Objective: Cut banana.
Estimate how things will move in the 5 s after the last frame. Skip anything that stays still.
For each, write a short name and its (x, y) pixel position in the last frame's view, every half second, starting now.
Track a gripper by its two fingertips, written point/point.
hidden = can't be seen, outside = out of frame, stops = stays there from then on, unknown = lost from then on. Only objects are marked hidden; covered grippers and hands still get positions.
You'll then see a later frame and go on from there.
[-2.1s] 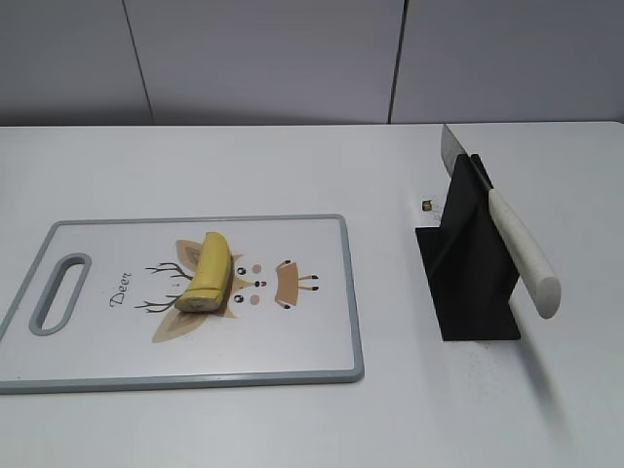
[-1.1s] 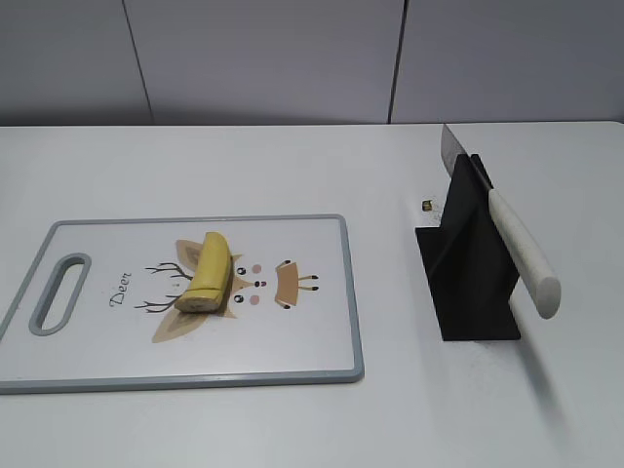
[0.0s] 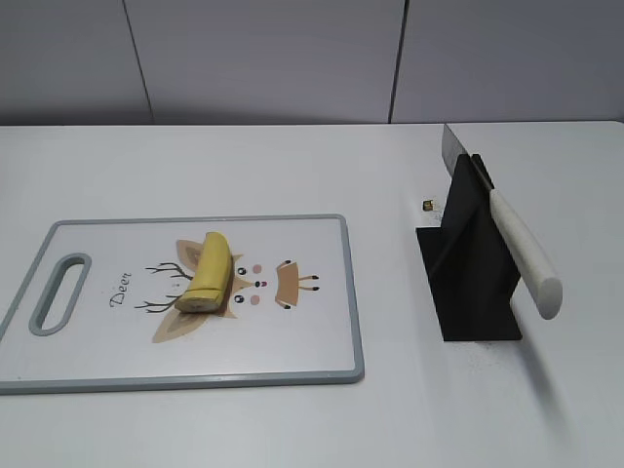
white-handled knife: (500, 220) (500, 220) (500, 220) (500, 220) (502, 216) (513, 189) (524, 162) (477, 142) (412, 124) (335, 150) (279, 196)
robot's left gripper: outside outside outside outside outside outside outside outside outside outside (101, 164)/(97, 223)
robot's right gripper: outside outside (548, 257)/(619, 243) (504, 283)/(566, 270) (505, 302)/(541, 295) (521, 296)/(543, 293) (545, 230)/(567, 230) (590, 187)/(614, 187) (547, 187)/(562, 176) (455, 188)/(457, 173) (395, 222)/(393, 208)

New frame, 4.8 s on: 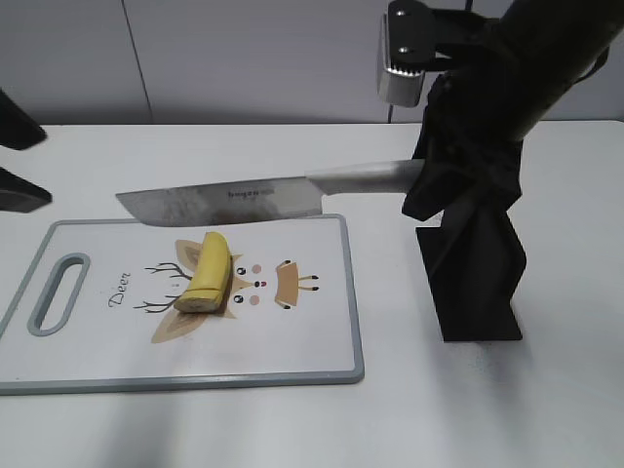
white-handled knife: (288, 193) (270, 200) (261, 202) (258, 207) (260, 227) (263, 249) (263, 251) (265, 265) (267, 273) (270, 250) (272, 227)
banana end slice: (199, 300) (199, 300) (199, 300) (199, 300) (199, 300) (199, 300) (199, 300) (201, 299) (203, 298) (201, 278) (199, 258)
robot's left gripper: (25, 134)/(28, 203) (136, 183)/(130, 232) (127, 204)/(124, 236) (123, 215)/(123, 215) (140, 240)/(140, 241) (148, 260)/(148, 261) (151, 260)/(151, 260) (154, 273)/(154, 273) (161, 292)/(161, 293) (161, 283)/(161, 284) (154, 244)/(154, 244)
robot's right gripper: (412, 208)/(411, 195) (381, 213)/(379, 199) (370, 209)/(369, 196) (362, 212)/(361, 199) (363, 246)/(362, 234) (365, 263)/(364, 251) (366, 265)/(365, 253) (365, 282)/(365, 270) (367, 299)/(366, 287) (366, 280)/(365, 268) (368, 234)/(367, 221)

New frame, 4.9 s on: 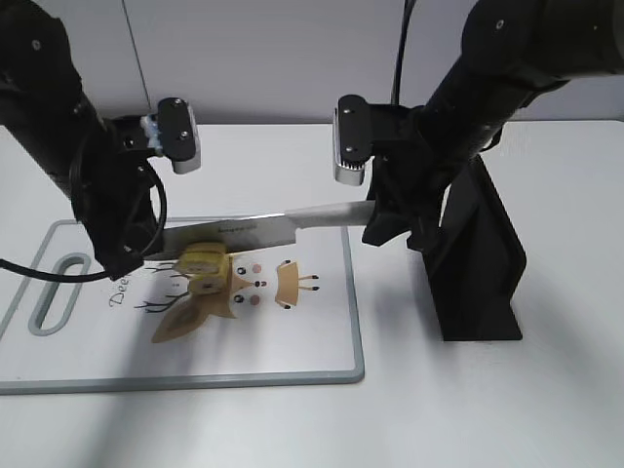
white-handled knife: (273, 228) (266, 222) (264, 204) (260, 181) (302, 148) (356, 113) (409, 78) (489, 107) (569, 137) (551, 169) (537, 197)
banana end slice: (200, 259) (193, 252) (190, 231) (190, 202) (224, 157) (267, 108) (309, 58) (402, 76) (495, 93) (479, 124) (467, 151)
robot's left gripper: (156, 249)/(156, 249) (147, 240)/(147, 240) (134, 203)/(134, 222) outside/(30, 112) outside outside outside stops
robot's right gripper: (368, 239)/(367, 226) (369, 228)/(368, 215) (369, 212)/(369, 199) (369, 209)/(369, 196) (392, 190)/(397, 179) (432, 194)/(442, 184) (465, 149)/(480, 143) (572, 136)/(593, 134) (621, 245)/outside (577, 260)/(599, 262) (565, 279)/(586, 280)

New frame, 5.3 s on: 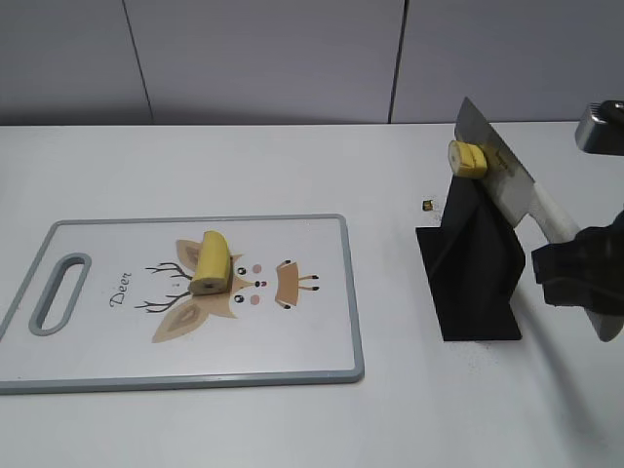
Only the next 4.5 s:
white-handled knife: (535, 209) (537, 209) (530, 219) (522, 231) (515, 243) stops
banana end slice: (468, 160) (476, 157) (476, 157) (475, 156) (429, 207) (376, 241) (364, 241) stops
robot's right gripper: (561, 297)/(582, 299) (555, 292)/(576, 295) (543, 300)/(564, 303) (533, 317)/(553, 320) (491, 317)/(569, 325) (574, 273)/outside outside stops

